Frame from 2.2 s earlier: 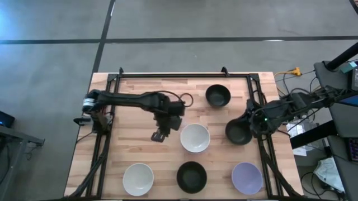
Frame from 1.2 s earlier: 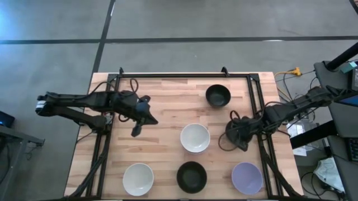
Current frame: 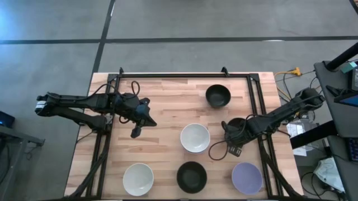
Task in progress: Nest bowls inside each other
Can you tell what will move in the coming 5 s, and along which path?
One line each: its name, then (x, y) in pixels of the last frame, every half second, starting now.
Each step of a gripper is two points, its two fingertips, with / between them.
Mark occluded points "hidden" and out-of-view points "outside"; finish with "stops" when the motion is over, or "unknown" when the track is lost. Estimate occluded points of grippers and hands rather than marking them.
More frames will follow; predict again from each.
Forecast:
black bowl: (239, 131) (231, 129) (213, 118) (197, 122) (195, 131) (195, 134) (195, 135) stops
robot's right gripper: (234, 144)/(234, 143) (229, 142)/(229, 142) (217, 131)/(217, 131) (206, 138)/(206, 138) (207, 143)/(207, 143) (207, 146)/(207, 146) (205, 147)/(205, 147) stops

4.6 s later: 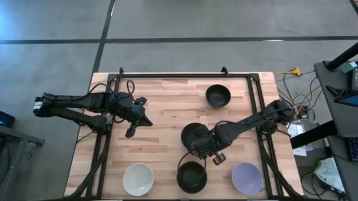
robot's left gripper: (153, 125)/(153, 125) (153, 125)/(153, 125) (153, 125)/(153, 125) (156, 122)/(156, 122) (166, 114)/(166, 115) (172, 115)/(172, 115) (175, 114)/(175, 114) (174, 114)/(174, 114) stops
robot's right gripper: (205, 149)/(203, 146) (204, 148)/(204, 147) (204, 148)/(204, 148) (203, 111)/(203, 111) (233, 86)/(233, 86) (226, 99)/(228, 99) (218, 105)/(219, 99) (216, 111)/(217, 103) (213, 111)/(214, 104) (212, 111)/(213, 108) (212, 107)/(212, 107)

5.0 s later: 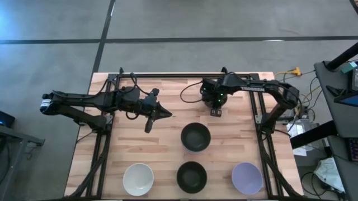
black bowl: (215, 97) (217, 98) (220, 100) (212, 110) (198, 122) (193, 129) (194, 134) (195, 136) stops
robot's left gripper: (172, 114)/(172, 115) (172, 115)/(172, 115) (172, 114)/(172, 115) (169, 115)/(169, 115) (152, 113)/(152, 113) (151, 113)/(151, 114) stops
robot's right gripper: (212, 107)/(212, 107) (219, 104)/(219, 104) (228, 113)/(228, 113) (224, 116)/(224, 116) (205, 136)/(205, 136) (204, 144)/(204, 143) (204, 149)/(204, 149) (203, 151)/(203, 151) stops

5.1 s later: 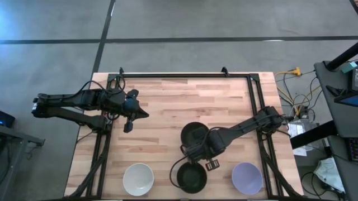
white bowl: (138, 179) (138, 179) (138, 179) (138, 179) (138, 179) (138, 179) (138, 179) (138, 179) (138, 179) (137, 176) (168, 148)
robot's left gripper: (149, 115)/(149, 116) (149, 115)/(149, 116) (149, 116)/(149, 117) (149, 117)/(149, 118) (126, 154)/(126, 154) (139, 172)/(139, 172) (145, 173)/(145, 176) (147, 159)/(148, 163) (141, 161)/(141, 166) (139, 165)/(139, 165) (164, 138)/(164, 138)
robot's right gripper: (202, 151)/(201, 150) (201, 151)/(200, 149) (201, 153)/(201, 153) (200, 153)/(200, 153) (199, 113)/(199, 113) (216, 118)/(216, 118) (213, 121)/(213, 121) stops

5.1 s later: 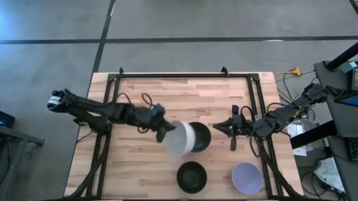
white bowl: (180, 138) (192, 135) (202, 133) (199, 135) (197, 136) (196, 135) (194, 135) (194, 133) (195, 137) stops
robot's left gripper: (175, 128)/(175, 128) (193, 117)/(193, 117) (195, 126)/(195, 126) (191, 127)/(191, 127) (188, 127)/(188, 127) (188, 124)/(188, 124) (187, 124)/(188, 124) (185, 118)/(190, 124) (188, 118)/(191, 122) (187, 144)/(187, 144) (186, 145)/(186, 145)
robot's right gripper: (213, 126)/(213, 126) (225, 126)/(225, 126) (231, 121)/(231, 121) (231, 121)/(231, 121) (230, 125)/(230, 125) (230, 126)/(230, 126) (228, 127)/(228, 127) (228, 128)/(228, 127) (228, 128)/(228, 128) (228, 129)/(228, 129) (228, 131)/(228, 131)

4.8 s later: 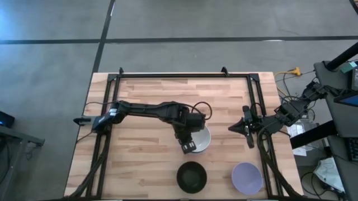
purple bowl: (247, 178) (247, 178) (247, 178) (247, 178) (247, 178) (247, 178) (247, 178) (223, 163) (197, 128) (195, 133) (196, 134)
robot's left gripper: (187, 144)/(187, 144) (185, 144)/(185, 144) (173, 138)/(173, 138) (155, 141)/(155, 141) (146, 144)/(146, 144) (147, 148)/(147, 148) (148, 148)/(148, 148) (150, 147)/(150, 147) stops
robot's right gripper: (228, 129)/(228, 129) (229, 131)/(229, 131) (230, 143)/(230, 143) (231, 160)/(229, 154) (238, 170)/(235, 164) (240, 168)/(239, 162) (240, 165)/(240, 165) (221, 148)/(221, 148) (205, 117)/(205, 117) (202, 122)/(202, 122) (202, 123)/(203, 122)

